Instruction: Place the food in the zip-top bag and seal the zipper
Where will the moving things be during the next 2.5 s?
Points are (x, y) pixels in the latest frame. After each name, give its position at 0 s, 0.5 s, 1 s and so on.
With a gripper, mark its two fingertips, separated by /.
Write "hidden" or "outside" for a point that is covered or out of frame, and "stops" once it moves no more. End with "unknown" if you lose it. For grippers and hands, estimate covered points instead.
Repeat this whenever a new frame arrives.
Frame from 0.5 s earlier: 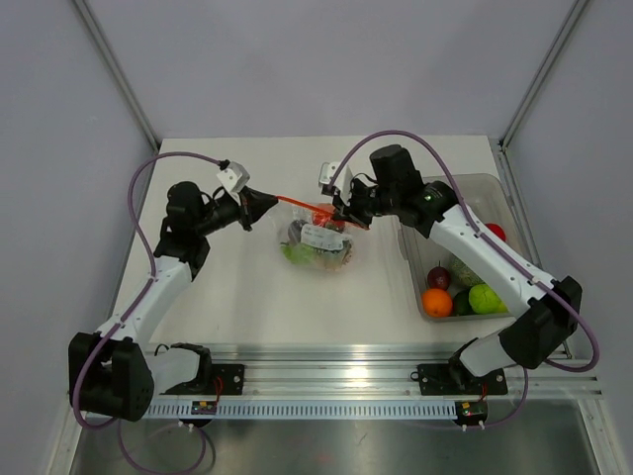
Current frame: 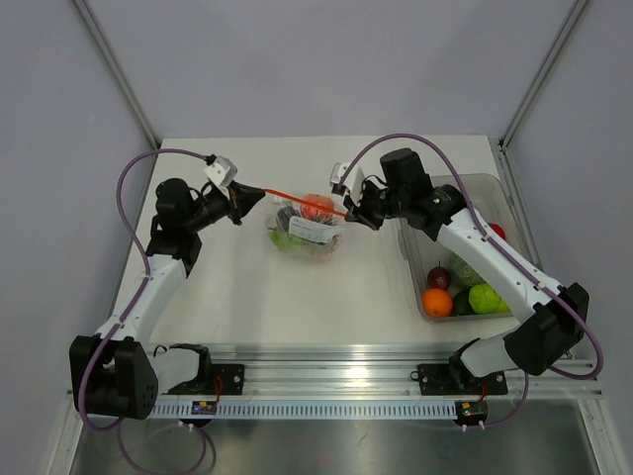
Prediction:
clear zip-top bag of toy food with orange zipper: (306, 225) (305, 232) (305, 206) (303, 201) (293, 234) (293, 234)
robot's left gripper: (263, 191)/(263, 191) (263, 194)/(263, 194) (264, 164)/(264, 164) (232, 132)/(261, 149) (204, 176)/(238, 179) (189, 235)/(223, 228)
robot's right gripper: (348, 215)/(348, 215) (354, 223)/(354, 223) (355, 184)/(355, 184) (341, 210)/(359, 183) (379, 192)/(416, 185) (414, 221)/(453, 225)

